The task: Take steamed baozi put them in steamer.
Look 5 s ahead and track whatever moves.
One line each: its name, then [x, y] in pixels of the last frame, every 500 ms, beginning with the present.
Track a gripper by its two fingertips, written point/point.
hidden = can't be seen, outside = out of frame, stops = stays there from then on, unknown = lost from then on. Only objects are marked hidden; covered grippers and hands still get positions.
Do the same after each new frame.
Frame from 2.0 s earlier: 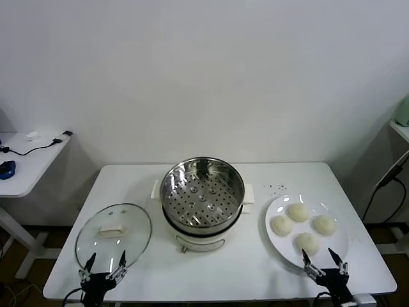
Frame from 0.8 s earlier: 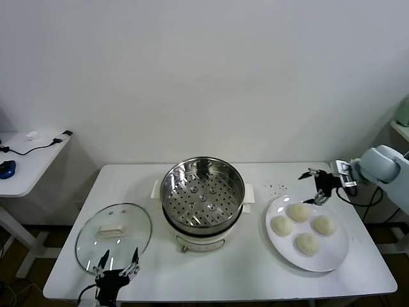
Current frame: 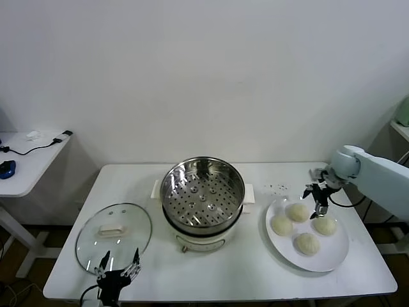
white steamed baozi: [298, 212] [297, 212] [294, 197] [263, 171] [217, 166] [208, 176] [203, 182] stops
robot's left gripper: [108, 252]/[136, 248] [110, 252]/[137, 250] [110, 252]/[138, 250] [115, 250]/[143, 248] [123, 254]/[150, 253] [121, 254]/[149, 253] [115, 250]/[144, 249] [112, 250]/[141, 248] [108, 248]/[137, 246] [105, 249]/[135, 247] [105, 252]/[135, 249]
robot's right gripper: [304, 199]/[309, 220] [300, 201]/[304, 220] [299, 190]/[304, 206] [241, 144]/[254, 159] [197, 165]/[216, 172] [194, 175]/[211, 178] [196, 175]/[214, 179] [197, 158]/[219, 166] [260, 151]/[276, 171] [281, 194]/[289, 217] [285, 208]/[290, 231]

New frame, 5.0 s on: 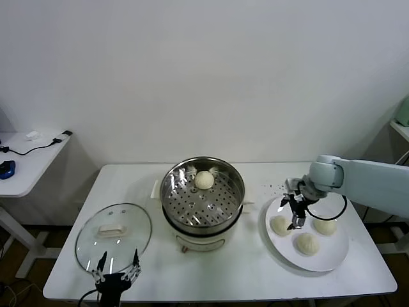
white steamed baozi: [281, 225] [281, 225] [282, 224] [283, 211] [265, 180] [214, 181] [187, 188] [182, 194] stops
robot's left gripper: [105, 252]/[135, 249] [106, 253]/[135, 250] [106, 254]/[136, 251] [109, 252]/[139, 250] [112, 249]/[142, 248] [111, 250]/[141, 248] [113, 250]/[142, 248] [112, 248]/[141, 246] [108, 245]/[138, 243] stops
robot's right gripper: [285, 208]/[290, 231] [286, 213]/[290, 234] [284, 214]/[287, 233] [287, 200]/[292, 218] [254, 159]/[259, 179] [203, 167]/[206, 187] [187, 179]/[189, 197] [183, 181]/[186, 203] [206, 158]/[211, 181] [286, 179]/[294, 203] [309, 219]/[315, 245]

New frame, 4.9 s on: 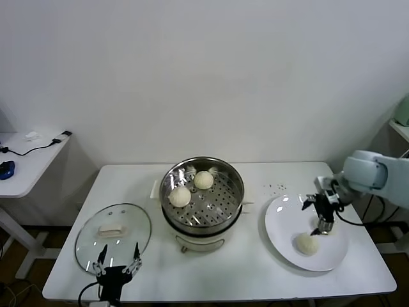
white steamed baozi: [307, 243] [307, 243] [307, 243] [292, 220] [267, 184] [231, 186] [211, 202] [207, 208] [202, 214] stops
robot's right gripper: [307, 214]/[314, 239] [311, 227]/[316, 252] [309, 229]/[313, 253] [308, 227]/[312, 246] [278, 171]/[286, 189] [214, 179]/[233, 190] [196, 206]/[216, 210] [188, 213]/[213, 218] [206, 181]/[232, 191] [287, 159]/[305, 179] [319, 197]/[330, 219]

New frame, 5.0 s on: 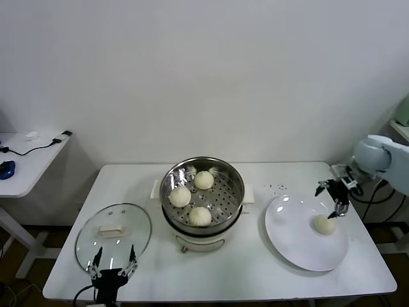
white steamed baozi: [325, 224] [325, 224] [323, 224] [323, 217] [290, 208] [257, 198] [224, 188] [223, 192] [222, 195] stops
robot's left gripper: [101, 248]/[131, 245] [100, 248]/[130, 246] [99, 248]/[130, 245] [100, 247]/[130, 244] [99, 244]/[129, 241] [100, 242]/[131, 240] [102, 242]/[132, 240] [101, 241]/[131, 238] [99, 240]/[129, 238] [98, 235]/[128, 233] [94, 223]/[125, 222]
robot's right gripper: [319, 197]/[330, 219] [326, 211]/[332, 234] [327, 214]/[332, 235] [324, 208]/[328, 226] [277, 167]/[281, 185] [234, 167]/[237, 186] [228, 179]/[230, 197] [226, 185]/[227, 204] [220, 169]/[220, 191] [243, 119]/[230, 138] [296, 132]/[276, 144]

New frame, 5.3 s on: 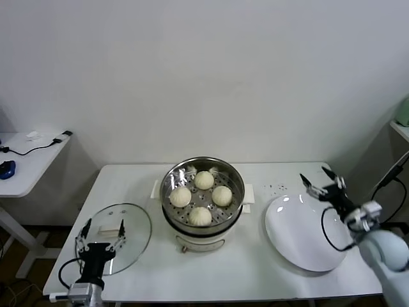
glass lid with white handle: [114, 239] [114, 239] [114, 239] [114, 239] [114, 239] [113, 239] [108, 232] [104, 211] [120, 191] [160, 191] [199, 191]
robot's left gripper: [90, 220]/[121, 220] [74, 222]/[103, 228] [92, 230]/[106, 242] [99, 223]/[108, 235] [99, 217]/[107, 229] [102, 223]/[105, 228] [101, 222]/[101, 223] [82, 195]/[83, 196] [101, 171]/[102, 172] [146, 169]/[147, 170] [182, 169]/[183, 171]
robot's right gripper: [323, 167]/[300, 173] [330, 211]/[306, 212] [317, 229]/[294, 229] [314, 237]/[291, 237] [313, 238]/[289, 238] [311, 239]/[288, 239] [310, 241]/[286, 241] [311, 242]/[287, 243] [314, 245]/[289, 245] [319, 247]/[293, 247] [324, 249]/[298, 248]

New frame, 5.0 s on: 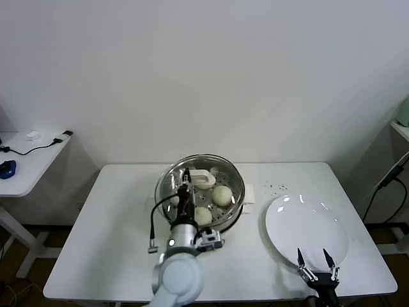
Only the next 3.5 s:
robot's left gripper: [182, 169]/[183, 171] [196, 170]/[196, 172] [196, 171]/[196, 172] [193, 173]/[194, 174] [195, 171]/[196, 179] [187, 166]/[198, 184] [134, 172]/[162, 183] [109, 204]/[136, 208]

